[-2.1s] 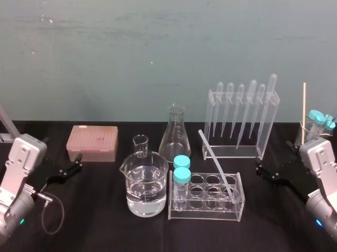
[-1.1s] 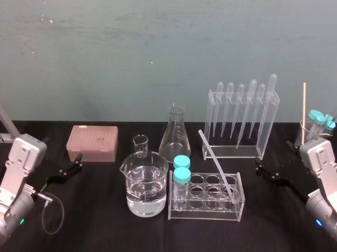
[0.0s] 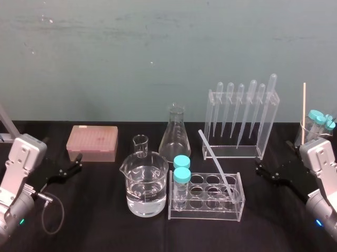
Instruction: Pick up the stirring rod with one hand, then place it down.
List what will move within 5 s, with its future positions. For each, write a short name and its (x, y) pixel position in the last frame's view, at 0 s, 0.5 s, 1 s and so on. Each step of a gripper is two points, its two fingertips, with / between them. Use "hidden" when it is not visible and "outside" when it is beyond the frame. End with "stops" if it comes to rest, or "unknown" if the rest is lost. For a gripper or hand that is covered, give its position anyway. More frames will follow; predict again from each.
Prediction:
translucent white stirring rod: (217, 166) (217, 166) (217, 166) (217, 166) (217, 166) (217, 166) (217, 166) (218, 165) (219, 157) (239, 100) (242, 111)
robot's right gripper: (256, 157)/(285, 143) (270, 125)/(303, 113) (223, 108)/(251, 88) (191, 134)/(213, 116) (188, 145)/(210, 130) (188, 146)/(209, 131) (191, 143)/(205, 133) (198, 140)/(202, 137) (204, 128)/(206, 126) (233, 68)/(235, 67) (237, 85)/(240, 83)

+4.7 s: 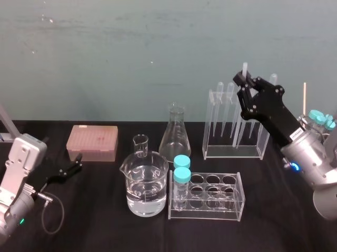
translucent white stirring rod: (241, 106) (242, 115) stops
robot's right gripper: (237, 74)/(240, 72) (237, 84)/(240, 82) stops

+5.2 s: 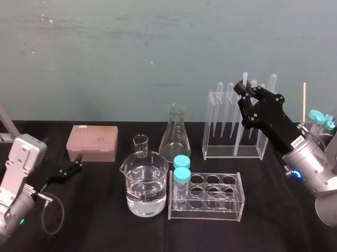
translucent white stirring rod: (242, 114) (236, 126) (231, 137) (226, 149) (222, 161) (220, 164) (218, 166) stops
robot's right gripper: (237, 82)/(240, 80) (231, 95)/(233, 94) (222, 107)/(224, 106) (214, 121)/(216, 119) (208, 134)/(209, 133) (207, 136)/(208, 134) (202, 138)/(210, 129) (198, 141)/(214, 122) (228, 97)/(256, 79) (245, 150)/(272, 134) (245, 156)/(271, 141)

